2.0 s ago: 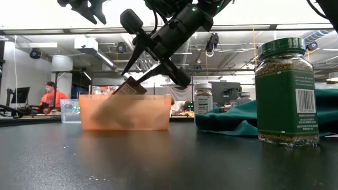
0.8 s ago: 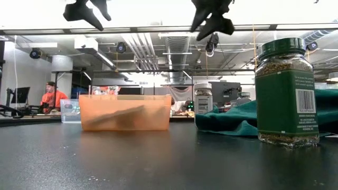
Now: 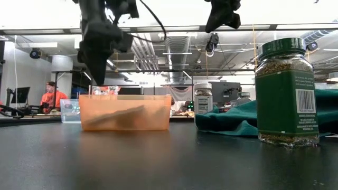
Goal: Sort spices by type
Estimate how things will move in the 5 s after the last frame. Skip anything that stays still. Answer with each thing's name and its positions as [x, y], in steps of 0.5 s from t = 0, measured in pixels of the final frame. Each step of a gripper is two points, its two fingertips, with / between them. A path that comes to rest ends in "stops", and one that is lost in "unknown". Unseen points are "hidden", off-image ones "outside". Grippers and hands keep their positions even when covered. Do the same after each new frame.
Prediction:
robot's left gripper: [102, 86]/[102, 86] [103, 104]/[103, 104] [106, 105]/[106, 105] [117, 92]/[117, 92] [93, 39]/[93, 39] [9, 27]/[10, 27] outside outside outside outside [27, 42]/[40, 37]
robot's right gripper: [207, 31]/[207, 31] [203, 31]/[204, 31] [202, 35]/[202, 36] [200, 41]/[200, 42] [204, 40]/[204, 40] [202, 38]/[202, 38] [195, 36]/[195, 36] [196, 39]/[196, 39] stops

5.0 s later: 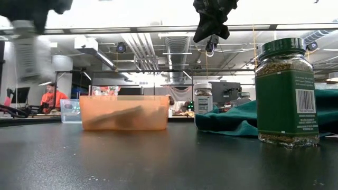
white-lidded spice jar: [32, 53] [84, 65] [86, 82] [92, 89] [90, 93] [86, 98] [81, 103] [82, 105] stops
robot's left gripper: [27, 42]/[40, 37] [84, 54]/[92, 52] [85, 74]/[91, 73] [94, 81]/[100, 80] [88, 86]/[94, 85] [86, 89]/[91, 89] [82, 95]/[87, 95] [83, 96]/[88, 96] stops

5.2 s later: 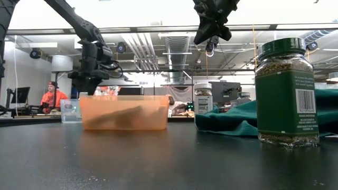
green-lidded spice jar: [286, 93] [286, 93] [286, 93] [286, 93] [286, 93] [286, 93] [286, 93] [286, 93] [286, 93] [270, 62] [225, 47]
robot's left gripper: [83, 97]/[90, 98] [83, 94]/[90, 95] [88, 80]/[96, 79] [115, 42]/[124, 34] [117, 21]/[129, 11] [110, 10]/outside [105, 4]/outside [102, 5]/outside stops
robot's right gripper: [196, 42]/[196, 42] [196, 42]/[196, 42] [197, 43]/[197, 43] [211, 31]/[211, 31] outside outside outside/[264, 20] [310, 30]/[254, 62] [295, 47]/[259, 65] [280, 29]/[258, 48] [206, 23]/[209, 32]

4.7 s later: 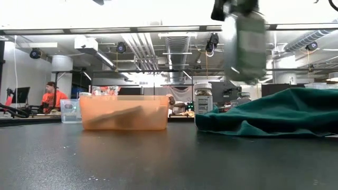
green-lidded spice jar: [245, 43] [212, 50] [240, 64] [256, 76] [260, 90] [259, 101] [256, 106] stops
robot's left gripper: [103, 6]/outside [104, 6]/outside [109, 14]/[118, 8] [112, 20]/[122, 15] [112, 21]/[123, 16] [113, 21]/[123, 16] [113, 20]/[124, 15] [113, 20]/[124, 15] [114, 20]/[124, 15] [123, 16]/[133, 9] outside
robot's right gripper: [242, 5]/[233, 25] [210, 40]/[217, 45] [240, 60]/[249, 61] [252, 71]/[261, 71] [254, 83]/[263, 83] [255, 98]/[265, 98] [253, 98]/[262, 99] [251, 99]/[264, 99] [247, 88]/[258, 89] [237, 56]/[245, 58] [230, 23]/[236, 28]

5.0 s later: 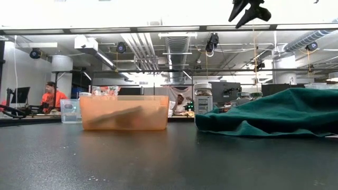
white-lidded spice jar: [203, 106] [203, 106] [203, 106] [203, 106] [203, 106] [204, 106] [201, 101] [193, 90] [185, 79] [155, 76] [109, 80]
robot's left gripper: outside [198, 21]/[205, 13] [209, 55]/[218, 49] [202, 74]/[211, 69] [202, 84]/[211, 79] [205, 92]/[214, 89] [208, 88]/[215, 86] [207, 88]/[214, 86] [200, 69]/[208, 67] [153, 61]/[162, 59] [106, 66]/[116, 65]
robot's right gripper: [230, 23]/[236, 28] [238, 14]/[243, 20] [239, 18]/[246, 24] [236, 23]/[244, 29] [234, 24]/[243, 31] stops

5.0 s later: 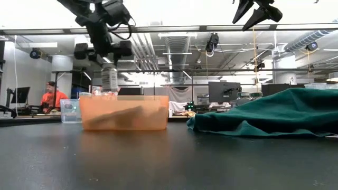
white-lidded spice jar: [109, 80] [102, 90] [102, 100] [102, 105] [101, 107] stops
robot's left gripper: [106, 66]/[116, 65] [98, 79]/[108, 79] [99, 87]/[110, 88] [98, 92]/[109, 93] [98, 95]/[108, 95] [97, 96]/[108, 97] [96, 97]/[109, 98] [97, 94]/[110, 95] [92, 88]/[105, 90] [96, 81]/[100, 81] [118, 53]/[118, 53]
robot's right gripper: [234, 24]/[242, 30] [232, 24]/[241, 30] [233, 24]/[241, 30] [233, 24]/[241, 30] [233, 24]/[241, 30] [233, 24]/[241, 30] [233, 24]/[241, 30] [233, 24]/[241, 30] [233, 24]/[241, 30] [230, 22]/[238, 28] [229, 20]/[236, 27]

